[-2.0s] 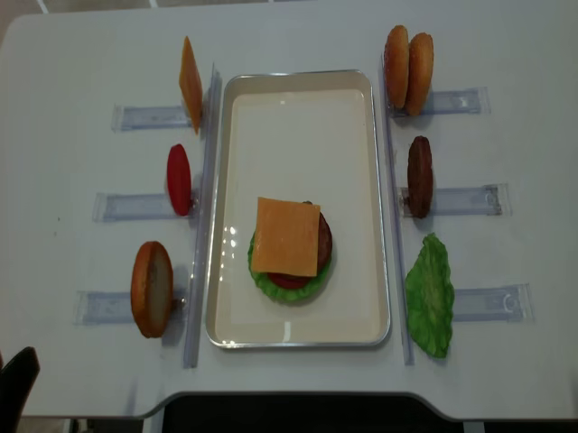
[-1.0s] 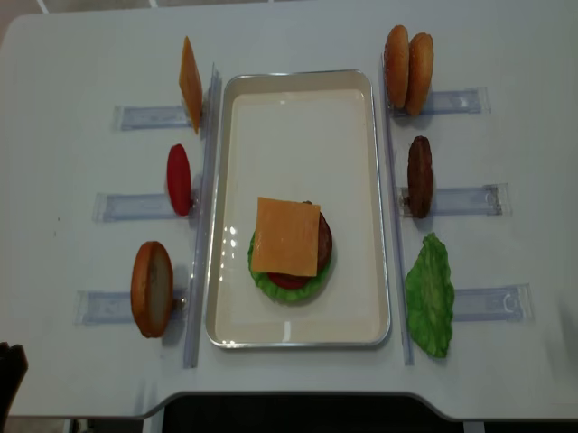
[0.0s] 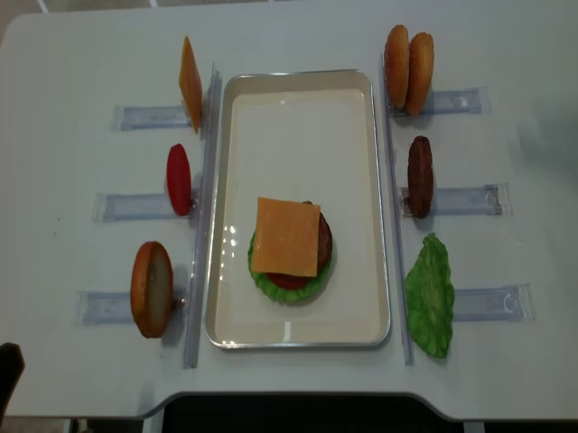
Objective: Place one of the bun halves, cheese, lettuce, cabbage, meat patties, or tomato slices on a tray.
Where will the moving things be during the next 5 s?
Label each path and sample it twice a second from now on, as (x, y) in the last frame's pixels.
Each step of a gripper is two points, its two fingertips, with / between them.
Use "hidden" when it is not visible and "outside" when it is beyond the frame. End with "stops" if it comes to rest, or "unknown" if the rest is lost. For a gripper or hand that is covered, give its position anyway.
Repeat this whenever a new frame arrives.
sesame top bun: (396, 67) (396, 67) (396, 67) (396, 67) (396, 67) (396, 67) (396, 67) (396, 67) (396, 67) (393, 66) (386, 47)
right gripper: outside outside outside outside outside outside outside (369, 42)/(413, 42) (369, 56)/(411, 54) (375, 59)/(405, 57) (375, 38)/(397, 37)

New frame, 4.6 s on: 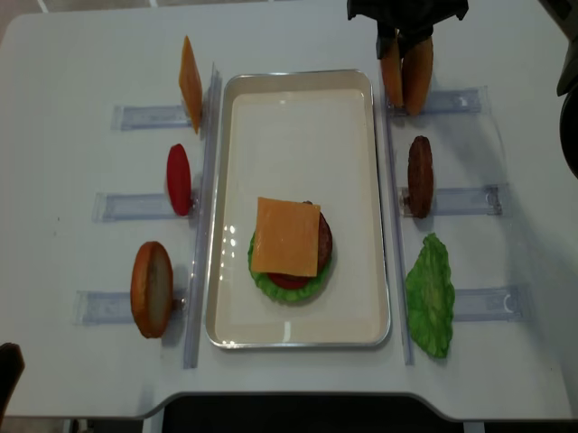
sesame top bun: (391, 66) (385, 42) (378, 18) (358, 1) (351, 6) (336, 31) (331, 62) (298, 120) (275, 194) (276, 215) (275, 216)
right gripper: (379, 59)/(402, 57) (373, 33)/(396, 32) (368, 7)/(390, 8) outside outside (325, 10)/(351, 16) (324, 36)/(348, 50) (300, 99)/(318, 117) (271, 178)/(291, 190) (270, 199)/(290, 209) (269, 199)/(289, 210)

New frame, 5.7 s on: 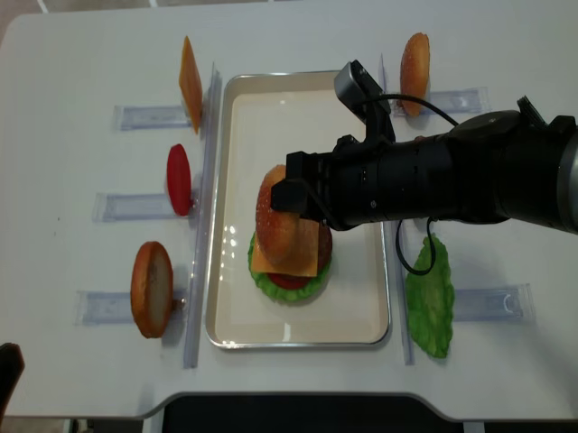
sesame top bun: (278, 215) (281, 219) (282, 221) (283, 221) (290, 223) (294, 225) (297, 228) (299, 230) stops
right gripper: (272, 197)/(291, 208) (274, 202)/(293, 214) (276, 203)/(295, 215) (277, 204)/(296, 216) (281, 206)/(296, 216) (278, 209)/(295, 218) (276, 211)/(294, 220) (277, 209)/(295, 221) (281, 212)/(296, 222) (291, 201)/(304, 210) (312, 153)/(324, 165)

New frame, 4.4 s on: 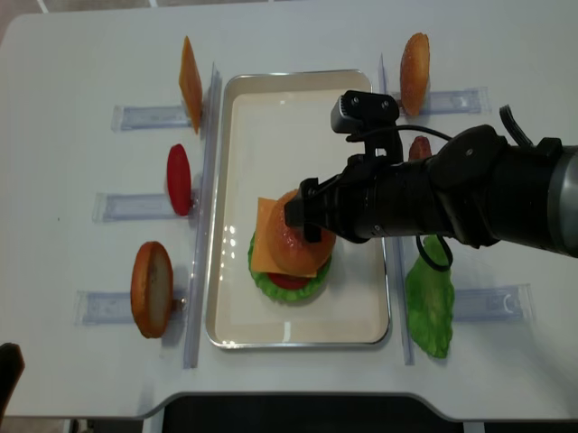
right gripper: (285, 214)/(299, 223) (307, 167)/(318, 177) (328, 119)/(338, 132) (368, 92)/(376, 104) (433, 89)/(439, 99) (498, 86)/(502, 94) (527, 128)/(531, 137) (550, 174)/(554, 184) outside outside outside

